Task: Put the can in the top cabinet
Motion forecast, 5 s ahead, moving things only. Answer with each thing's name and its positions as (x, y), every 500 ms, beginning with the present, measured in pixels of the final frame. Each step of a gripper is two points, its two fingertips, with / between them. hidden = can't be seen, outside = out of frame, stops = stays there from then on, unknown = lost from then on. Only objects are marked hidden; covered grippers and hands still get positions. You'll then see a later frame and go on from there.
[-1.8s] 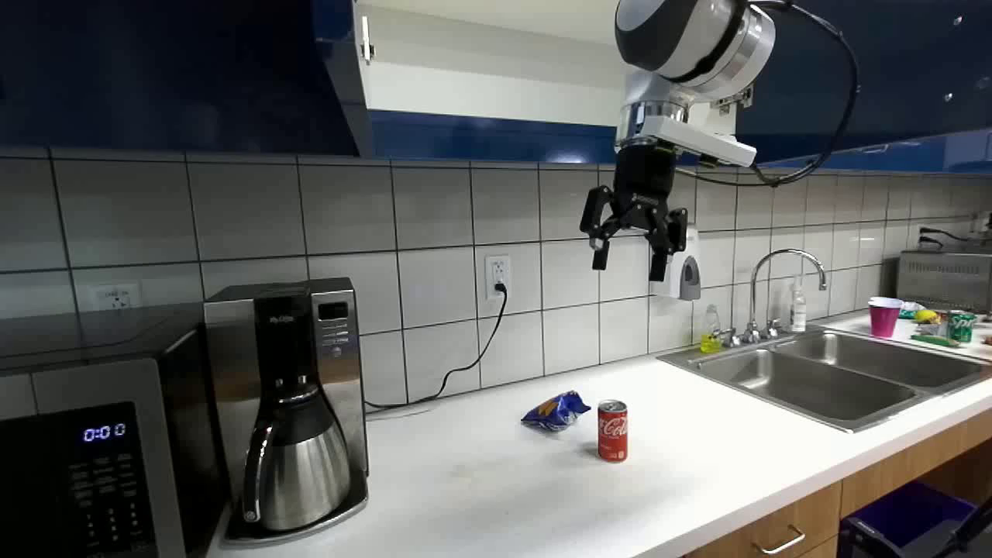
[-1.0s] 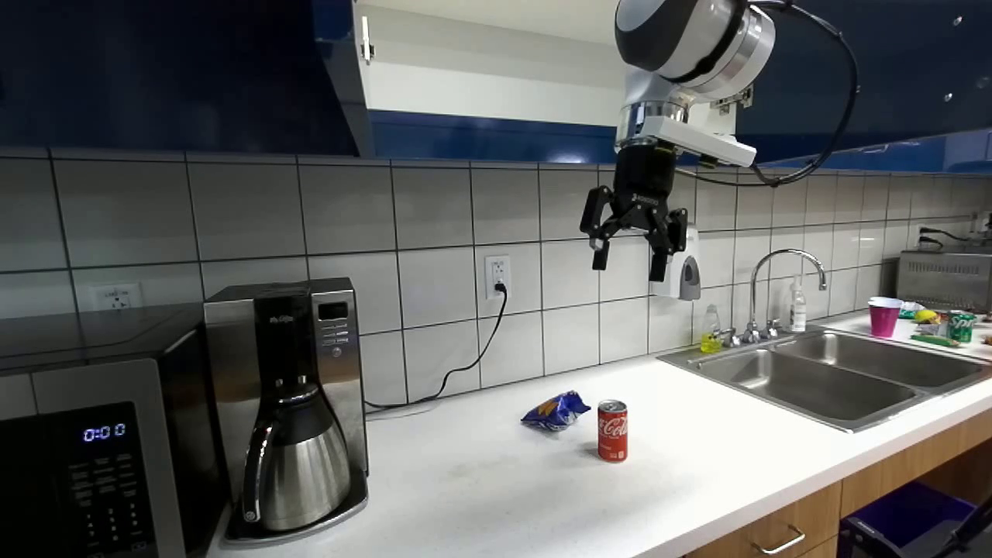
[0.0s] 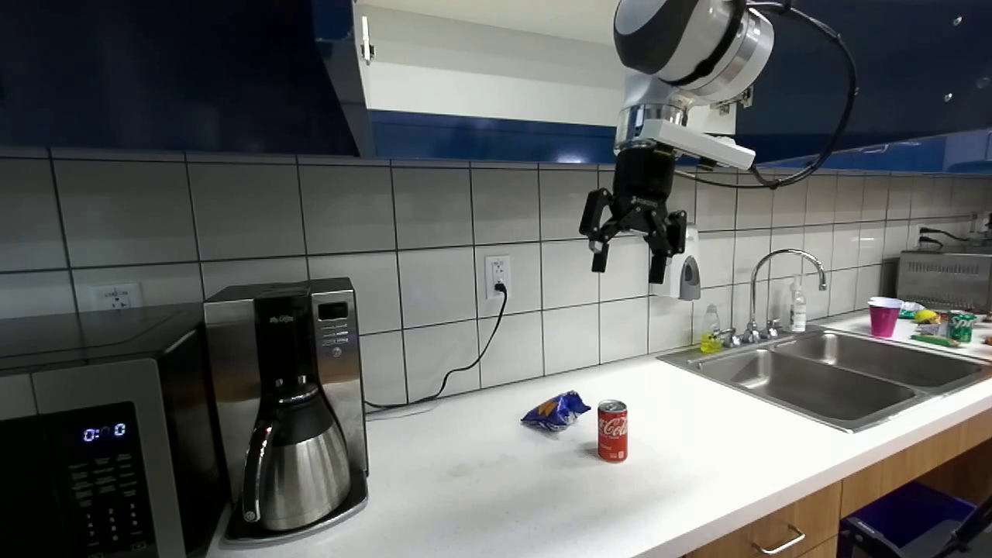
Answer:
red Coca-Cola can: (612, 431) (612, 431) (612, 431) (612, 431) (612, 431) (612, 431) (612, 431) (612, 431) (610, 430) (601, 428) (592, 389)
gripper: (652, 283)/(601, 274) (644, 328)/(594, 323) (647, 382)/(602, 385) (655, 407)/(612, 414) (655, 423)/(615, 433) (644, 425)/(606, 435) (640, 420)/(603, 430) (633, 423)/(600, 434) (623, 425)/(599, 433) (615, 424)/(590, 432) (602, 397)/(577, 404)

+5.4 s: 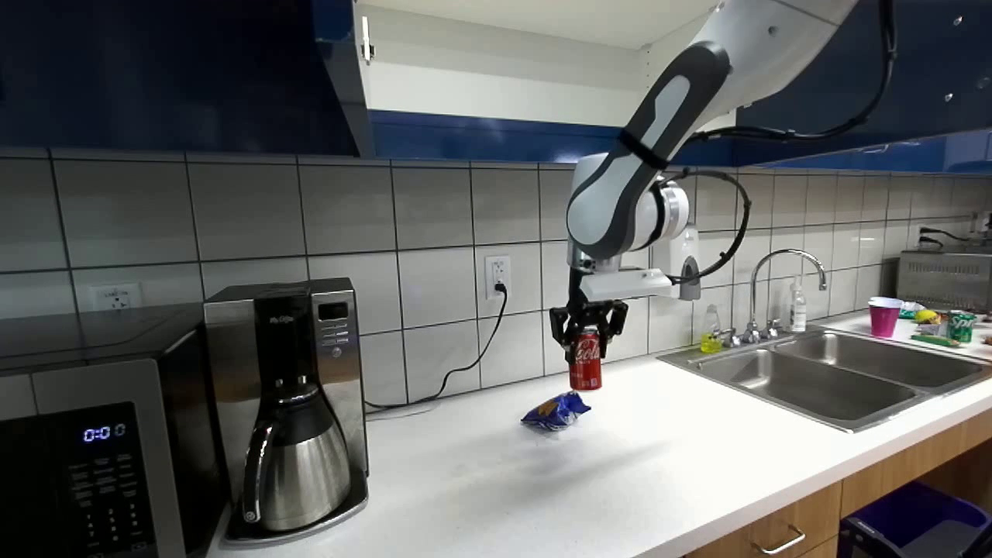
red Coca-Cola can: (584, 358) (568, 283) (553, 201) (542, 151) (534, 112) (525, 76) (522, 80) (518, 89) stops
gripper: (598, 356)/(572, 362) (584, 284)/(554, 287) (570, 201)/(538, 201) (557, 128)/(525, 124) (549, 81)/(516, 75) (542, 80)/(510, 76) (538, 82)/(507, 78) (534, 92)/(504, 90) (542, 89)/(503, 85) (545, 78)/(500, 72) (538, 77)/(492, 68)

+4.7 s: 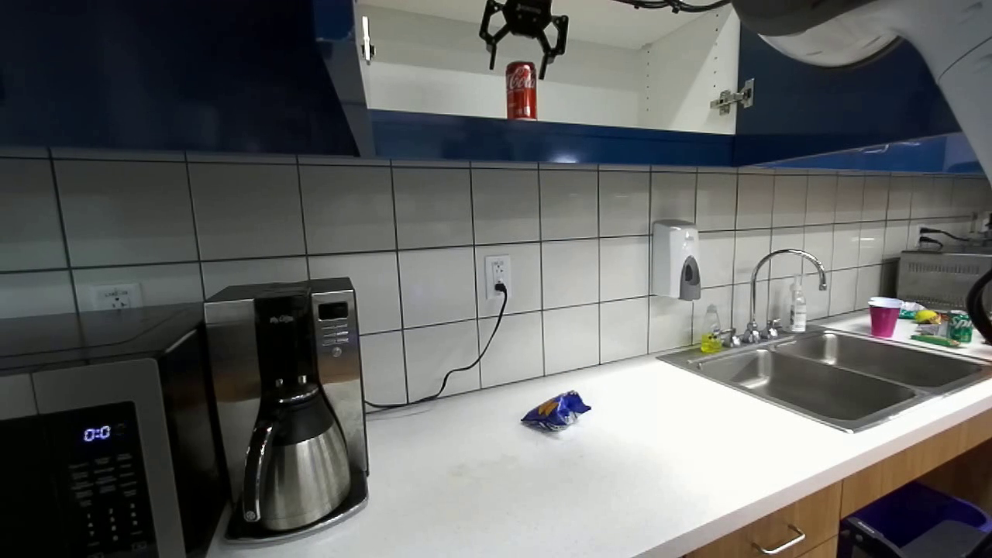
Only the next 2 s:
gripper: (539, 78)/(494, 70) (545, 72)/(498, 63) (557, 43)/(507, 31) (569, 65)/(517, 51) (585, 126)/(533, 114)

